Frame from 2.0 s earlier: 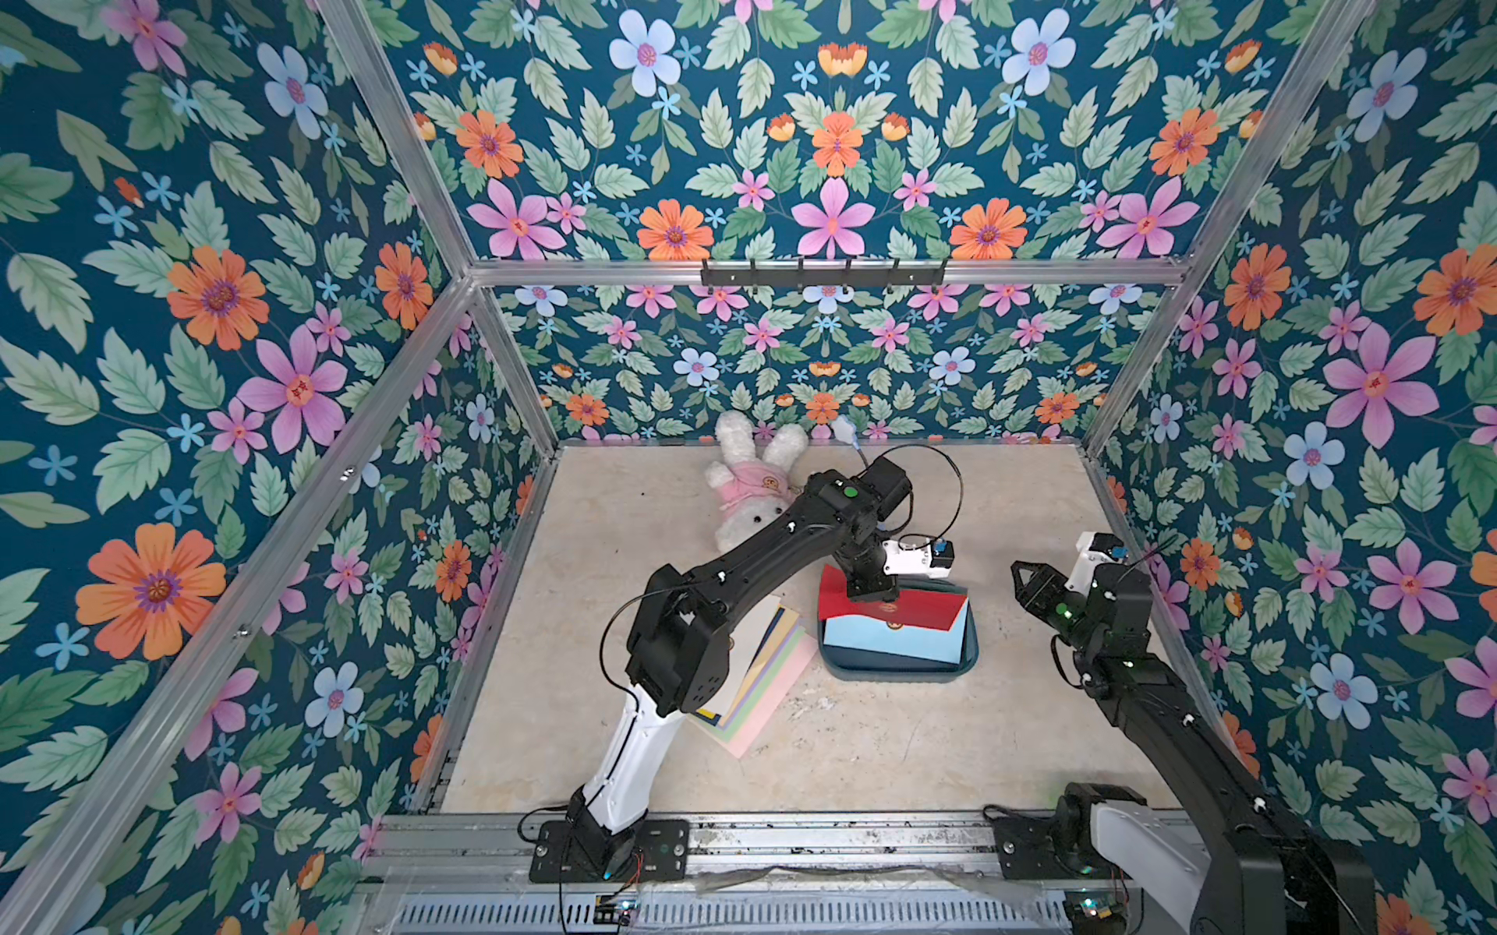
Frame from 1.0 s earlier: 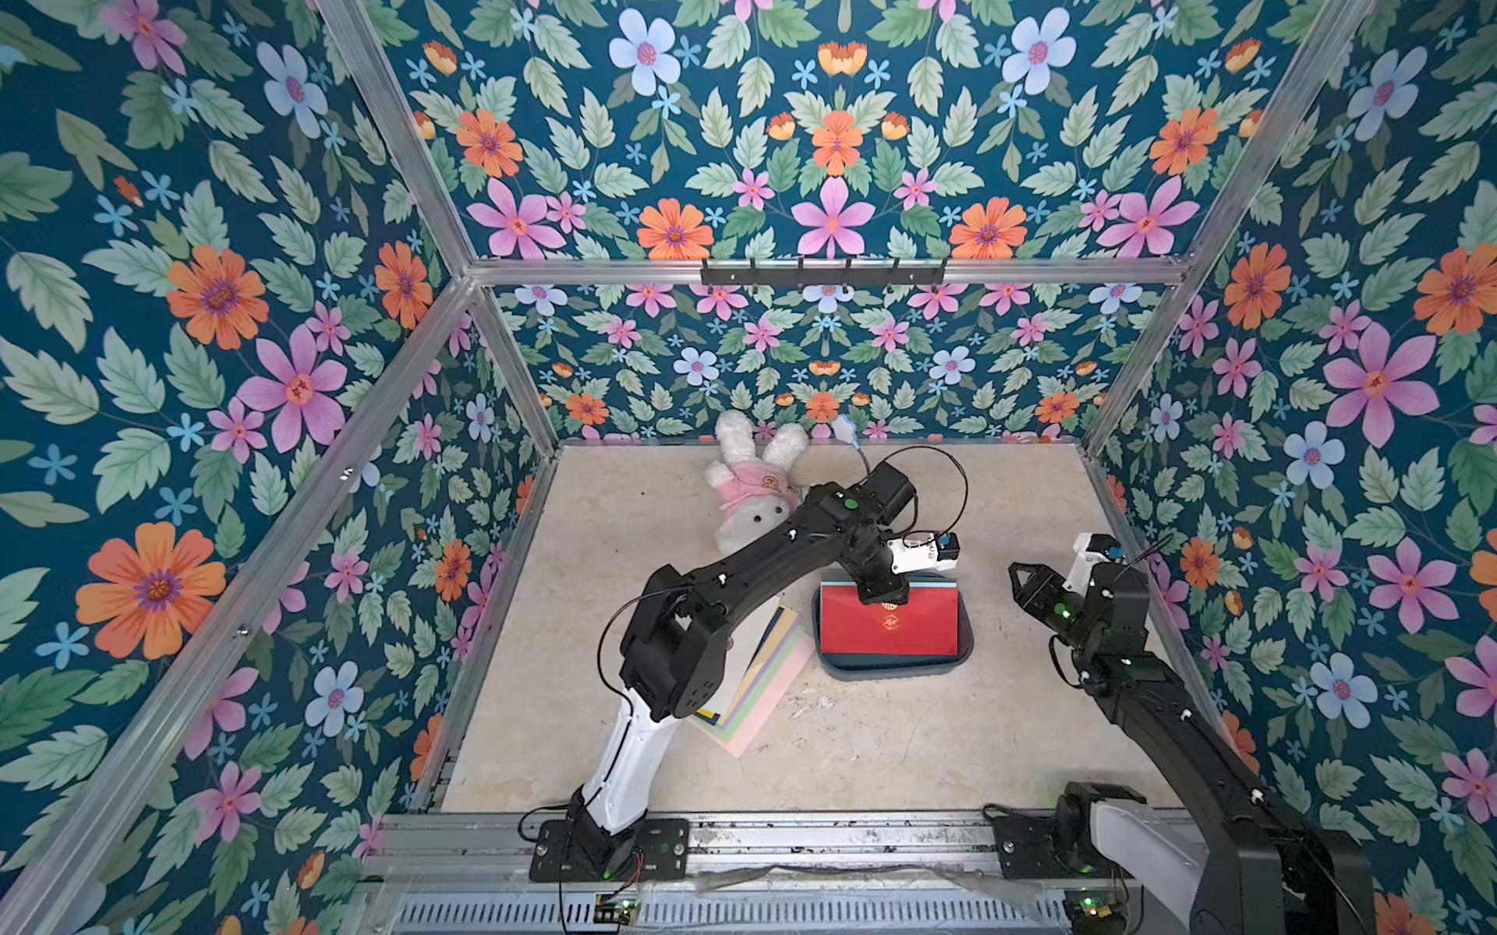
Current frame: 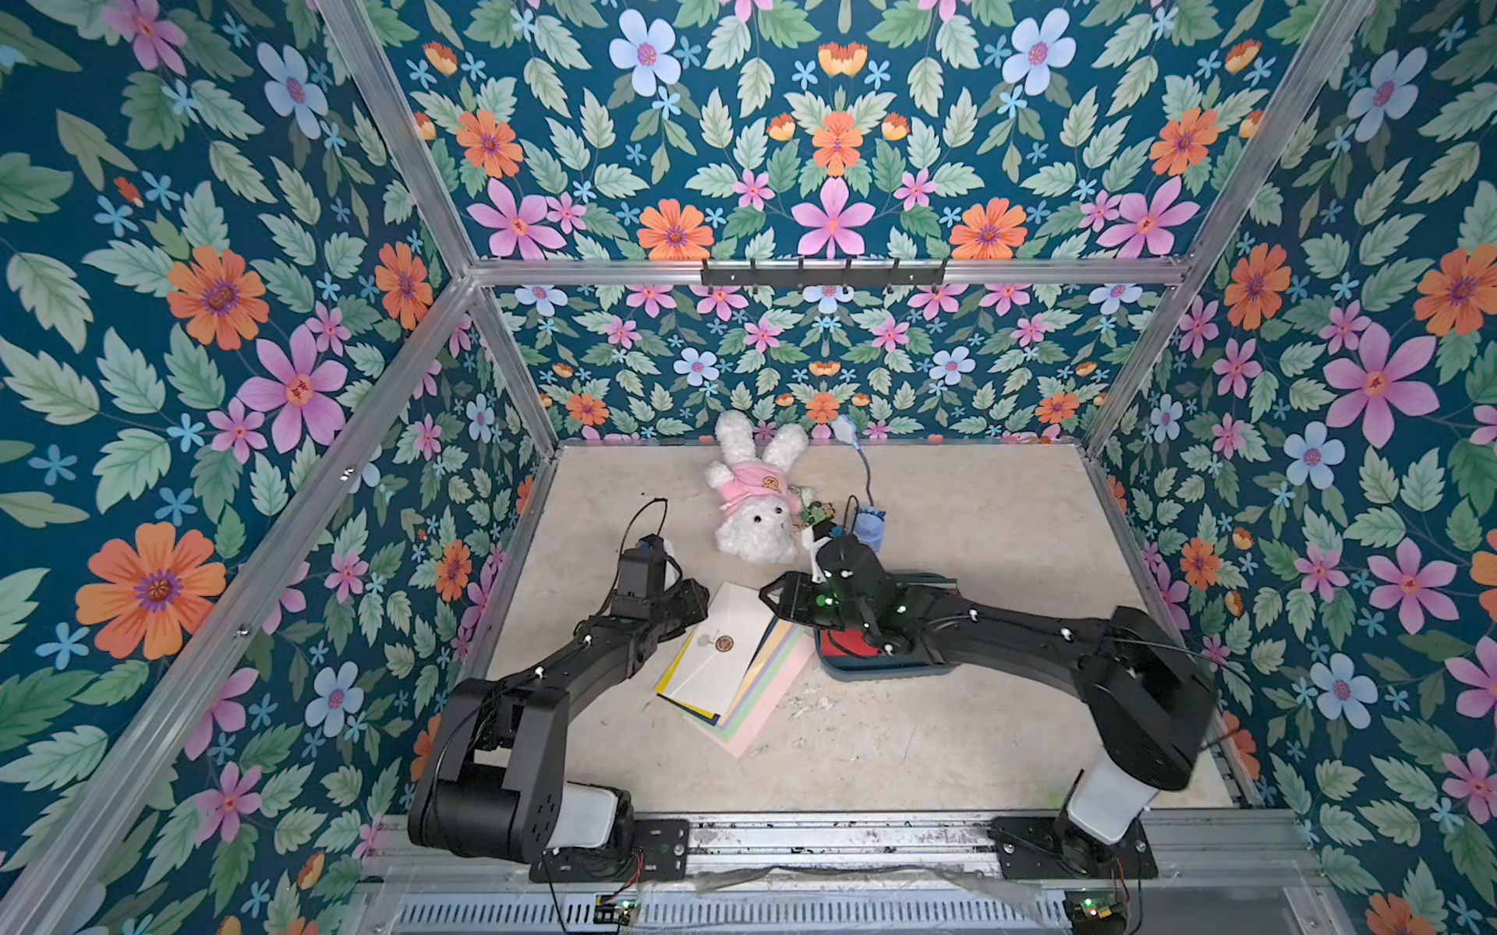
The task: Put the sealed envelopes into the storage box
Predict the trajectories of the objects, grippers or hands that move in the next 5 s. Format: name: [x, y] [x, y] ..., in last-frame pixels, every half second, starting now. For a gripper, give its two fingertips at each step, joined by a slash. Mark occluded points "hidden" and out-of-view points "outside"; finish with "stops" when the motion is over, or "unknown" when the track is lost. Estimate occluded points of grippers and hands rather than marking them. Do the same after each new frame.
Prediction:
white envelope: [721, 650] [721, 650] [721, 648] [721, 646] [721, 645] [721, 645] [720, 641] [718, 631] [725, 601] [754, 569] [767, 557]
robot's left gripper: [693, 599]/[708, 593] [697, 622]/[709, 616] [699, 621]/[710, 616] [701, 620]/[712, 615] [703, 618]/[713, 614] [704, 620]/[715, 615] [705, 620]/[715, 615] [705, 621]/[717, 615] [685, 568]/[706, 560] [732, 552]/[747, 557] [757, 566]/[757, 566]
robot's right gripper: [763, 591]/[782, 597] [745, 613]/[765, 620] [749, 617]/[769, 625] [747, 622]/[768, 630] [748, 621]/[769, 630] [745, 624]/[766, 633] [740, 620]/[759, 627] [736, 622]/[738, 623] [733, 589]/[734, 589] [793, 549]/[794, 548] [788, 552]/[789, 552]

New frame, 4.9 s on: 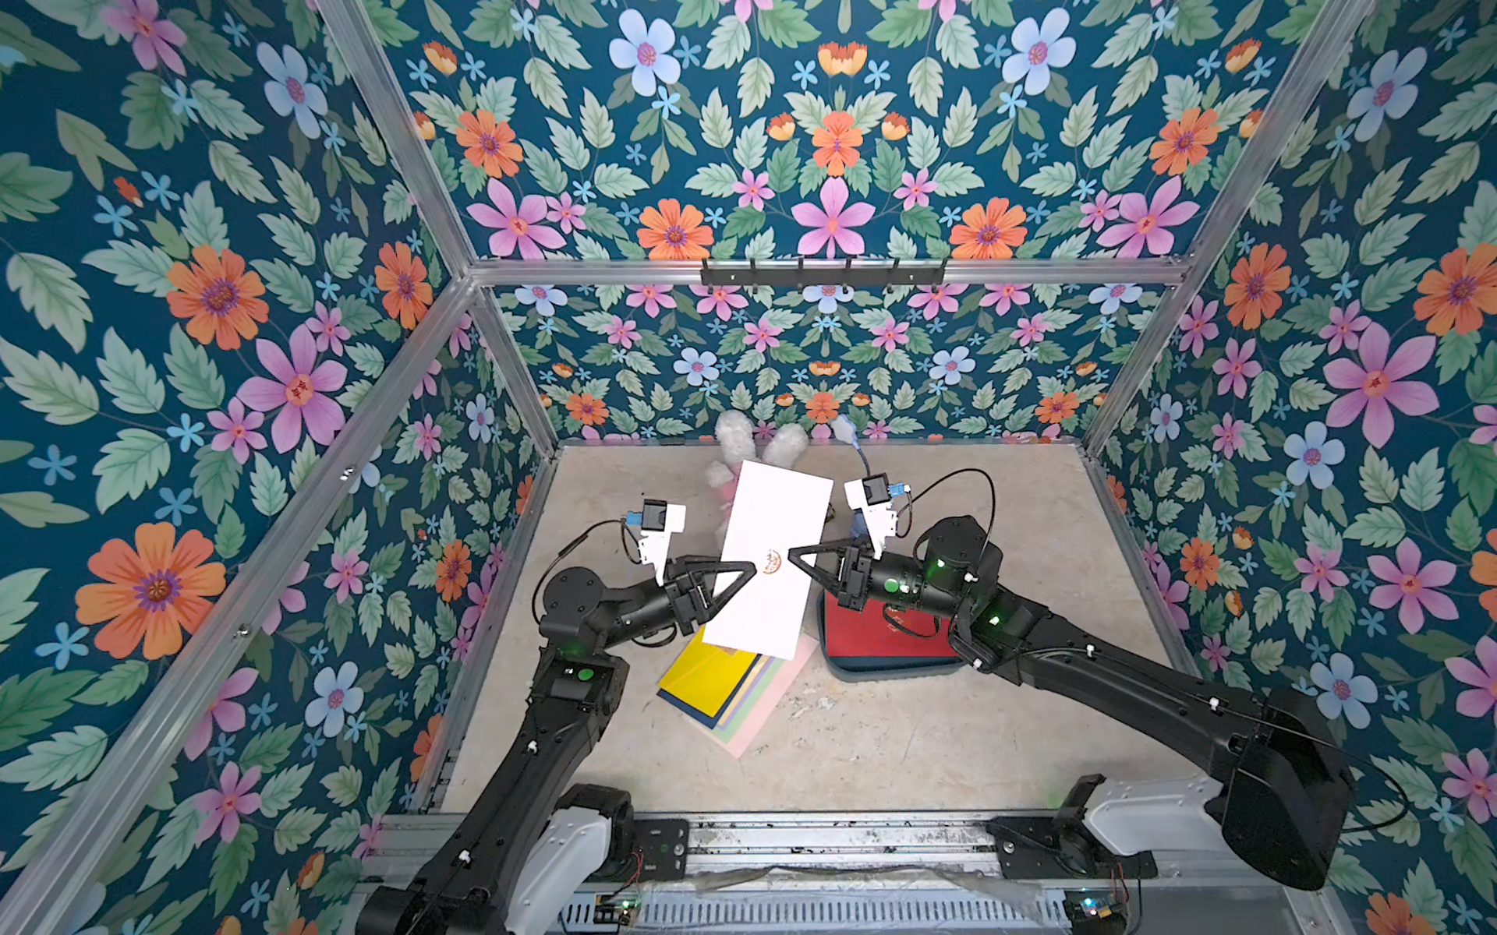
white envelope: [767, 559] [798, 560] [862, 579] [895, 604] [891, 620] stops
robot's left gripper: [752, 562]/[754, 566] [763, 552]/[764, 553] [878, 577]/[878, 578] [891, 603]/[891, 604] [884, 604]/[887, 615] [819, 568]/[829, 577] [701, 597]/[714, 593] [704, 620]/[715, 615] stops
robot's right gripper: [790, 553]/[790, 552] [826, 539]/[833, 535] [986, 536]/[999, 542] [999, 547]/[1013, 555] [997, 548]/[1011, 556] [987, 542]/[1001, 551] [805, 577]/[822, 584] [751, 624]/[769, 634] stops

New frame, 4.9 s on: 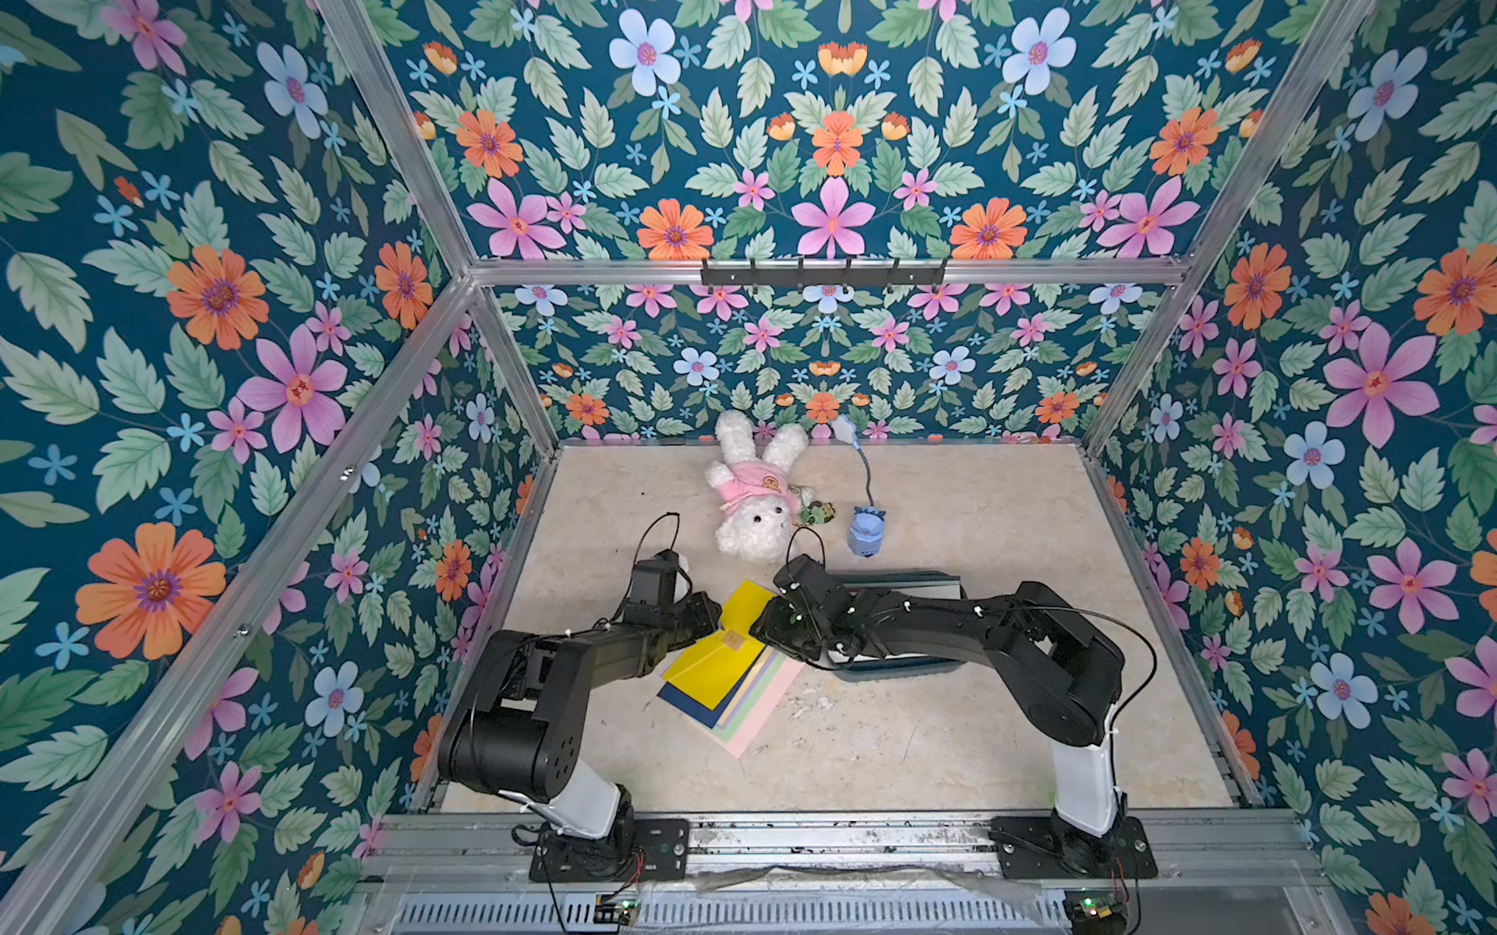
yellow envelope: [725, 645] [725, 643] [725, 643] [725, 643] [724, 641] [724, 631] [732, 594] [786, 580] [774, 580] [822, 569] [867, 573]
robot's left gripper: [711, 615]/[719, 611] [712, 614]/[720, 610] [714, 614]/[720, 611] [714, 614]/[720, 611] [714, 614]/[720, 611] [712, 618]/[722, 614] [687, 556]/[713, 549] [732, 557]/[749, 567] [754, 577]/[758, 585] [761, 554]/[762, 555] [872, 559]/[873, 561]
robot's right gripper: [751, 629]/[771, 639] [749, 625]/[768, 635] [751, 634]/[771, 645] [749, 633]/[768, 643] [743, 622]/[761, 633] [740, 627]/[740, 627] [743, 584]/[744, 584] [802, 580]/[803, 579] [793, 577]/[793, 577] [828, 555]/[833, 547] [1013, 550]/[1028, 562]

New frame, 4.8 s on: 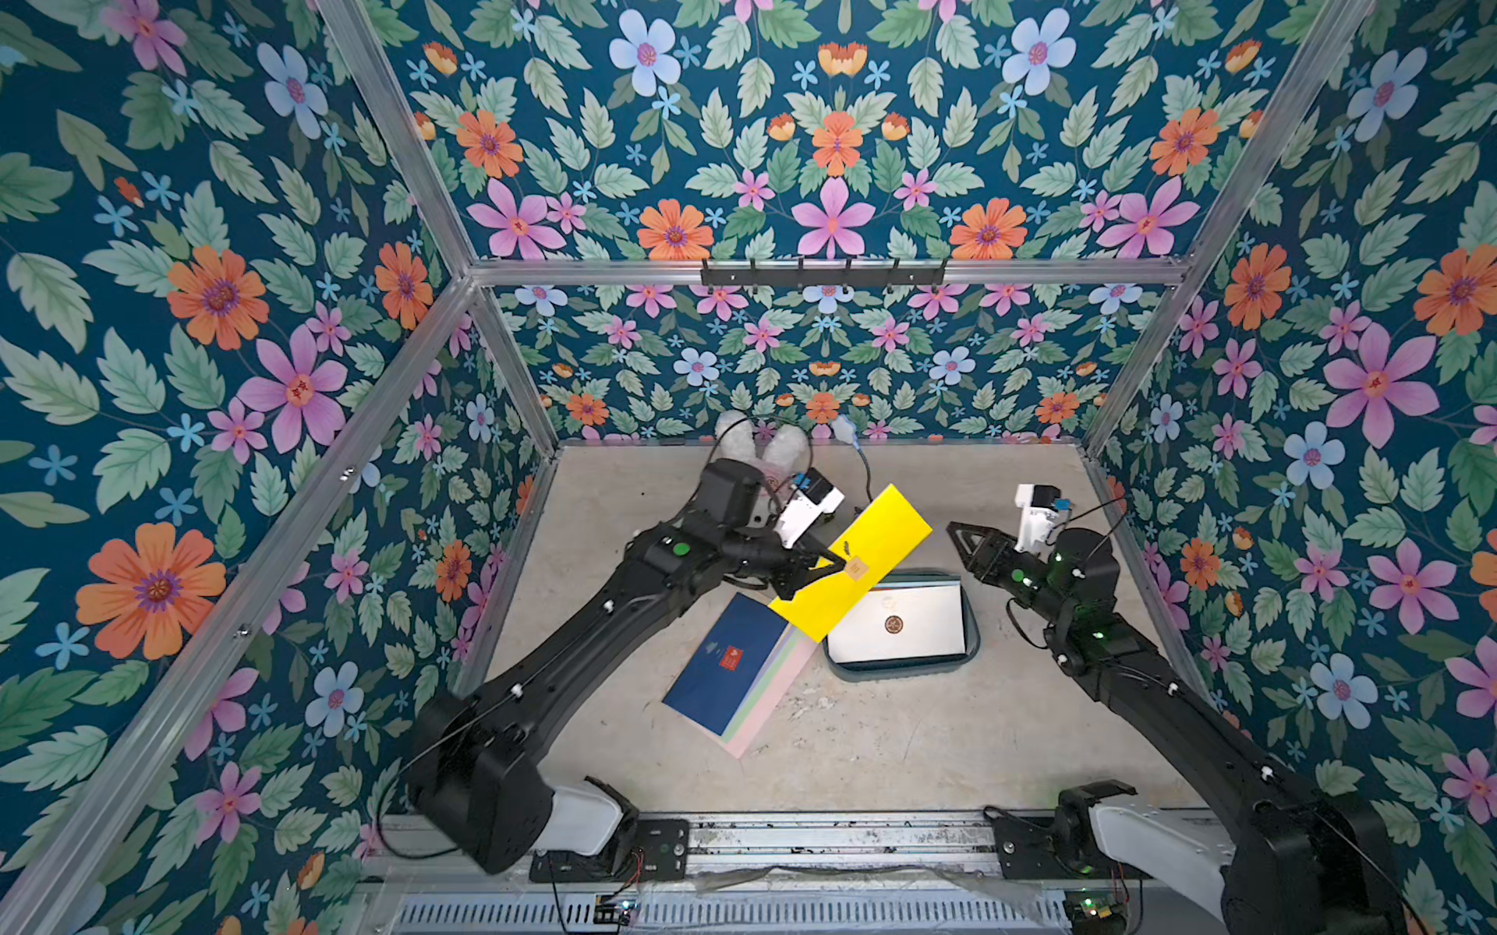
yellow envelope: [851, 563] [891, 587] [892, 614] [891, 624] stops
robot's left gripper: [841, 561]/[842, 562] [894, 582]/[895, 583] [888, 606]/[890, 612] [882, 576]/[889, 591] [736, 568]/[751, 570] [707, 613]/[721, 608] [710, 626]/[723, 622] stops
robot's right gripper: [946, 528]/[959, 534] [1022, 559]/[1036, 571] [1018, 563]/[1033, 575] [1013, 564]/[1027, 576] [905, 557]/[919, 564] [757, 615]/[776, 619] [753, 638]/[773, 645] [761, 638]/[781, 646] stops

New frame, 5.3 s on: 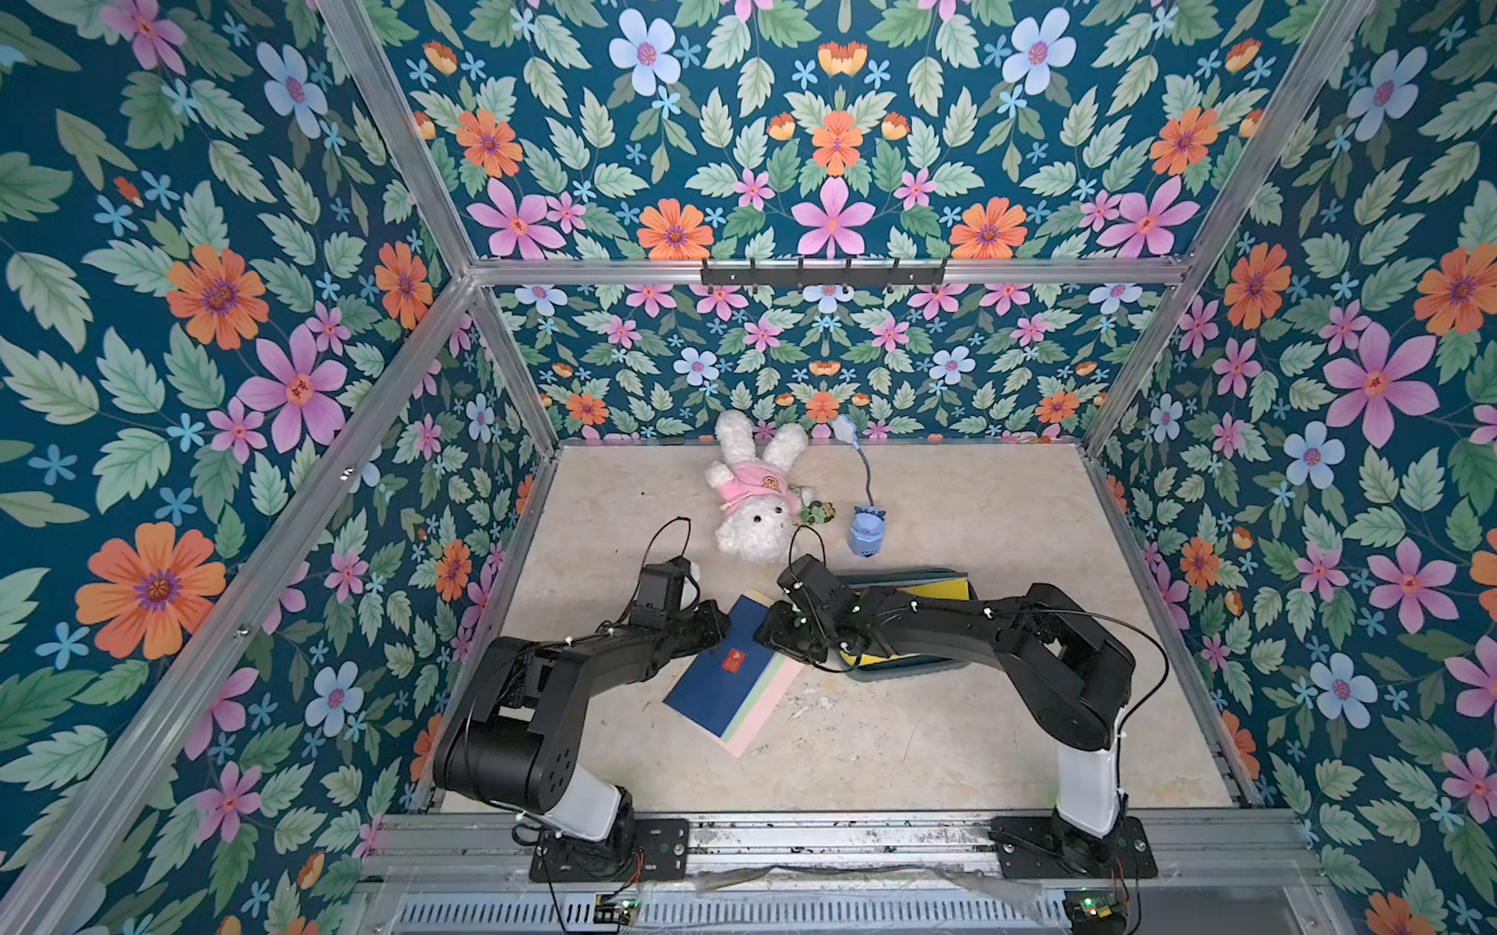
navy blue envelope: [727, 664] [727, 664] [725, 664] [723, 662] [721, 659] [721, 659] [717, 650] [718, 650] [734, 624] [788, 584] [788, 572]
robot's left gripper: [723, 625]/[728, 623] [723, 625]/[728, 623] [723, 625]/[728, 623] [723, 625]/[729, 623] [723, 624]/[728, 622] [723, 624]/[728, 622] [723, 624]/[728, 622] [721, 623]/[729, 620] [697, 570]/[721, 563] [736, 560]/[757, 571] [762, 580]/[770, 592]
robot's right gripper: [756, 637]/[776, 645] [756, 638]/[777, 646] [755, 643]/[776, 651] [751, 640]/[773, 648] [749, 637]/[770, 645] [750, 639]/[771, 646] [741, 622]/[761, 632] [739, 630]/[744, 633] [747, 600]/[748, 601] [805, 570]/[806, 570] [808, 575]/[808, 574]

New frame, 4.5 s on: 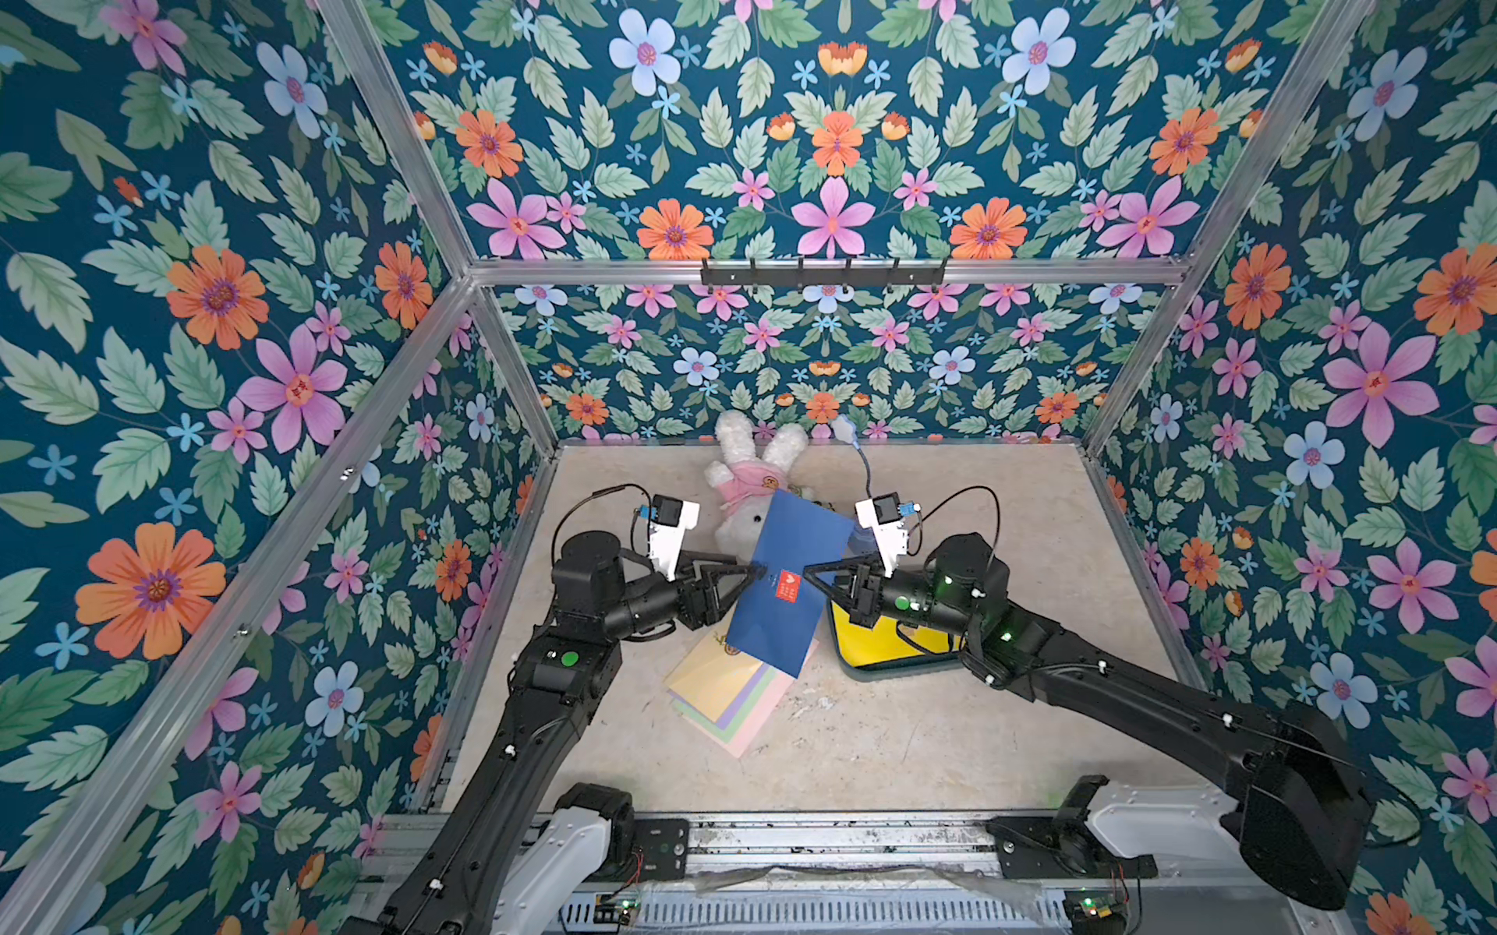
navy blue envelope: [788, 584] [788, 572] [788, 559] [896, 556] [901, 598] [905, 625] stops
robot's left gripper: [735, 560]/[757, 571] [762, 580]/[770, 592] [772, 563]/[772, 564] [890, 557]/[891, 558] [900, 595]/[901, 596] [895, 598]/[902, 608] [815, 544]/[830, 555] [727, 604]/[745, 601] [714, 630]/[729, 627] stops
robot's right gripper: [805, 570]/[806, 570] [808, 575]/[808, 574] [826, 567]/[833, 555] [1012, 541]/[1032, 552] [1018, 555]/[1037, 568] [1014, 556]/[1034, 569] [1002, 547]/[1020, 559] [846, 577]/[864, 585] [759, 624]/[778, 631] [752, 646]/[771, 655] [749, 650]/[767, 660]

